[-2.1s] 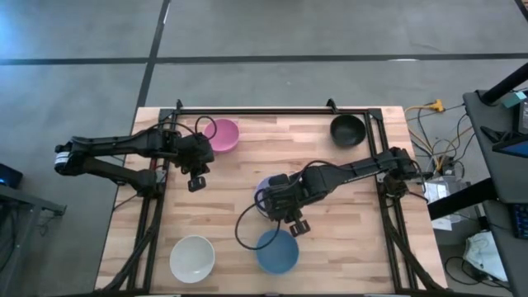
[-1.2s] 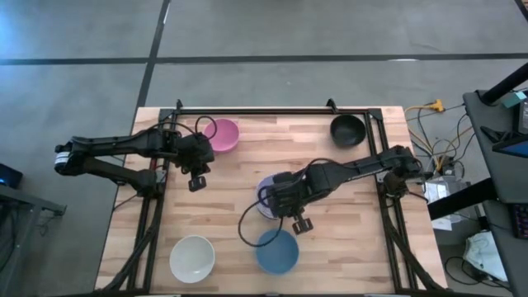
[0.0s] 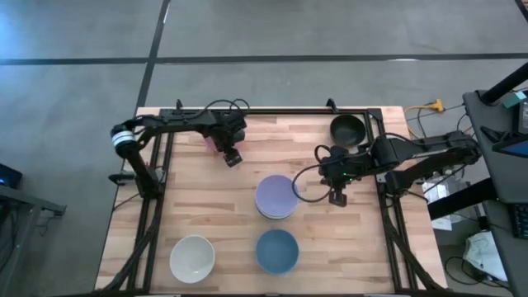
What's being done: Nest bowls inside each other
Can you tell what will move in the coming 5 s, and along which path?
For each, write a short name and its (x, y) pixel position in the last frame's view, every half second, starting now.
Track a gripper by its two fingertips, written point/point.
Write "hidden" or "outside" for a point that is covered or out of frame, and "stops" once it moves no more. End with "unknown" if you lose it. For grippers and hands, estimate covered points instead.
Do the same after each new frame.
pink bowl: (221, 135) (217, 126) (214, 127) (215, 128) (225, 140) (242, 160) (259, 180) (267, 183) (274, 187) (282, 191) (279, 193)
robot's left gripper: (231, 151)/(235, 158) (231, 154)/(231, 154) (230, 129)/(233, 133) (225, 136)/(231, 142) (225, 142)/(225, 142) (235, 155)/(235, 155) (248, 199)/(248, 199) (268, 198)/(268, 198) (263, 202)/(263, 202) (266, 207)/(266, 207) (268, 206)/(264, 210)
robot's right gripper: (320, 183)/(320, 183) (326, 181)/(326, 181) (324, 182)/(324, 182) (324, 181)/(324, 181) (324, 181)/(324, 181) (322, 179)/(322, 179) (326, 179)/(326, 179) (340, 174)/(340, 174) (343, 177)/(343, 177) stops

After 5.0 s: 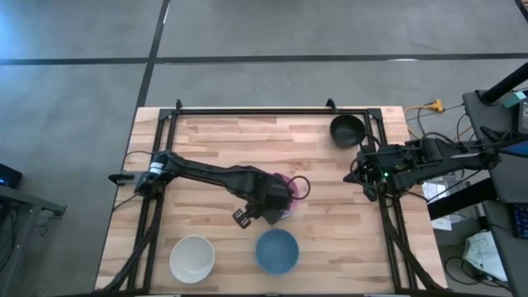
white bowl: (192, 259) (192, 259) (192, 259) (192, 259) (192, 259) (191, 258) (189, 256) (187, 254) (227, 223) (271, 190) (281, 182)
robot's left gripper: (268, 206)/(264, 210) (263, 205)/(262, 206) (263, 204)/(263, 204) (238, 218)/(238, 218) (199, 220)/(199, 220) (194, 224)/(193, 231) (196, 232)/(194, 242) (192, 240)/(192, 241) (224, 215)/(224, 215) (272, 175)/(272, 175) (270, 172)/(270, 172)
robot's right gripper: (343, 180)/(343, 180) (343, 180)/(343, 180) (342, 180)/(342, 180) (340, 179)/(340, 179) (323, 181)/(323, 181) (306, 196)/(306, 196) (305, 200)/(305, 200) (305, 199)/(305, 199) (306, 195)/(306, 195) (321, 179)/(321, 179) (328, 176)/(328, 176)

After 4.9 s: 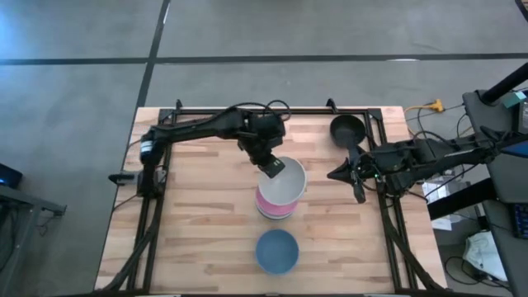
white bowl: (282, 181) (279, 186) stops
robot's left gripper: (272, 170)/(272, 170) (266, 178)/(266, 178) (264, 181)/(264, 181) (265, 181)/(267, 183) (263, 177)/(267, 182) (260, 168)/(264, 173) (263, 170)/(264, 171) (265, 174)/(265, 174) (276, 170)/(276, 170) (280, 170)/(280, 170) (280, 184)/(280, 184)

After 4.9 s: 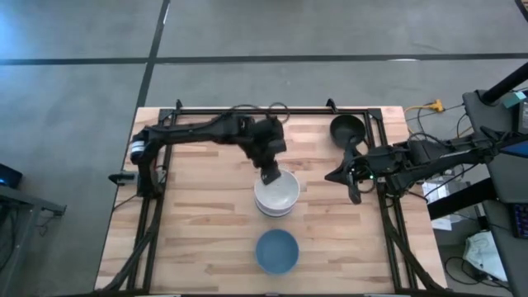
black bowl: (347, 131) (347, 131) (347, 131) (347, 131) (347, 131) (345, 135) (330, 140) (302, 187) (283, 189) (274, 183) (278, 187)
robot's left gripper: (279, 175)/(279, 175) (285, 207)/(285, 207) (282, 207)/(282, 207) (247, 186)/(247, 186) (218, 187)/(218, 187) (211, 189)/(211, 189) (214, 191)/(214, 191) stops
robot's right gripper: (325, 178)/(325, 178) (316, 179)/(316, 179) (316, 175)/(316, 175) (324, 143)/(326, 142) (329, 140)/(335, 136) (330, 148)/(332, 147) (321, 150)/(321, 150) (313, 208)/(313, 208) (281, 210)/(281, 210) (284, 201)/(284, 201) (287, 207)/(286, 206)

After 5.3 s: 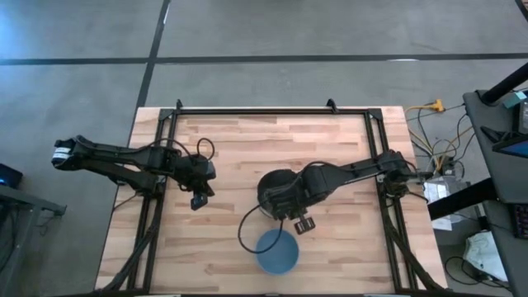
black bowl: (280, 191) (280, 191) (277, 189) (275, 188) (272, 187) stops
blue bowl: (276, 252) (276, 252) (276, 252) (276, 252) (276, 252) (276, 252) (276, 252) (276, 252) (276, 252) (278, 251) (283, 238)
lavender bowl: (278, 196) (278, 195) (276, 194) (274, 193) (272, 192) stops
robot's right gripper: (287, 210)/(285, 204) (286, 205)/(284, 200) (284, 208)/(283, 208) (277, 207)/(277, 207) (272, 205)/(272, 205) (269, 205)/(269, 205) (268, 206)/(268, 201) (302, 218)/(303, 213) (296, 232)/(301, 227) (290, 243)/(295, 237) (298, 230)/(298, 230)

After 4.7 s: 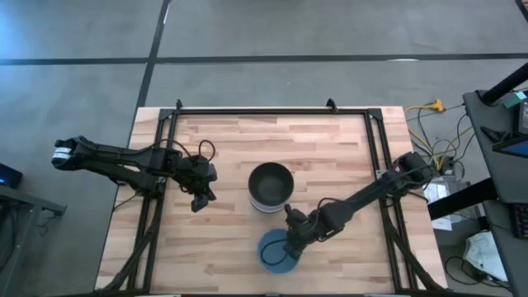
blue bowl: (279, 251) (287, 228) (275, 191) (270, 180) stops
robot's left gripper: (216, 200)/(216, 200) (216, 200)/(216, 200) (218, 200)/(218, 200) (219, 199)/(219, 199) (220, 199)/(220, 199) (220, 199)/(220, 199) (220, 199)/(220, 199) (220, 199)/(220, 199) (220, 199)/(220, 199) (243, 187)/(243, 187) (217, 121)/(217, 121)
robot's right gripper: (293, 242)/(296, 239) (295, 209)/(295, 209) (284, 157)/(284, 157) (278, 160)/(278, 160) (278, 161)/(278, 161) (278, 162)/(278, 162) (278, 164)/(278, 163) (276, 166)/(278, 161) (280, 163)/(283, 157) (282, 168)/(284, 162) (334, 117)/(333, 112)

